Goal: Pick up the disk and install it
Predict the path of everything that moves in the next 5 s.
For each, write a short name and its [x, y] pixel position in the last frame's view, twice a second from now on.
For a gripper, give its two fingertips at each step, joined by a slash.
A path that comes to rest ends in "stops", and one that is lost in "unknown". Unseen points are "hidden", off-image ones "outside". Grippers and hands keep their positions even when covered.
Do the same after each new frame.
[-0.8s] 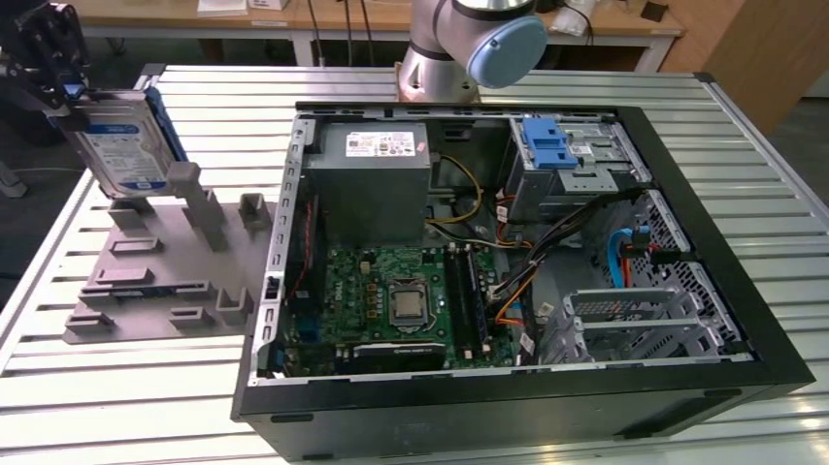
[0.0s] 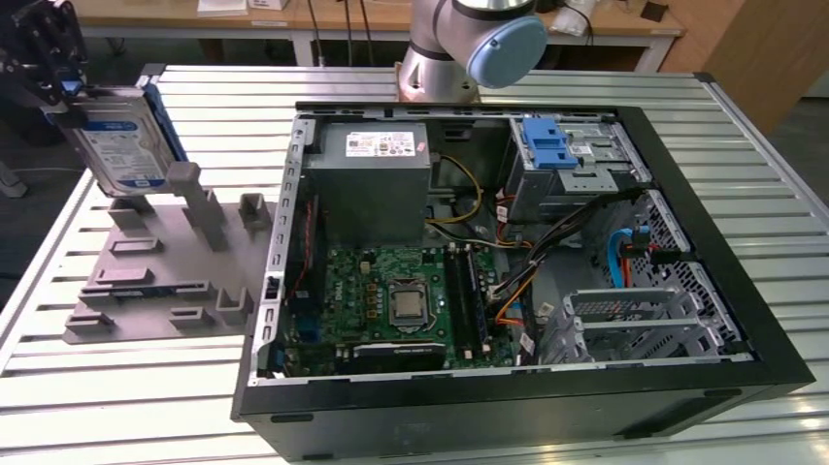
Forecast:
hard disk in blue caddy: [124, 141] [123, 139] [122, 137] [120, 135] [119, 134] [118, 132] [117, 131] [115, 128] [113, 126] stops
gripper: [91, 112]/[81, 127] [89, 109]/[79, 124] [87, 106]/[78, 122] [87, 105]/[77, 120] [86, 104]/[76, 119] [85, 102]/[75, 117] [84, 100]/[74, 115] [82, 98]/[72, 113] [80, 95]/[70, 110] stops

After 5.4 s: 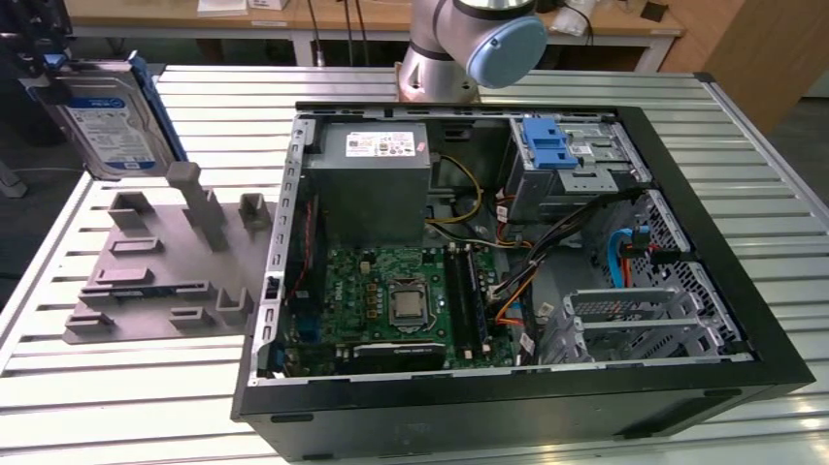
hard disk in blue caddy: [110, 120] [108, 117] [108, 115] [106, 113] [104, 110] [103, 107] [101, 103] [98, 99] [97, 97] [95, 93] [93, 90]
gripper: [76, 88]/[65, 103] [75, 86]/[64, 101] [73, 84]/[62, 98] [72, 81]/[61, 96] [70, 79]/[59, 94] [68, 75]/[57, 90] [65, 70]/[53, 85] [62, 66]/[50, 81] [60, 62]/[48, 77] [57, 58]/[45, 73] [55, 55]/[42, 69]

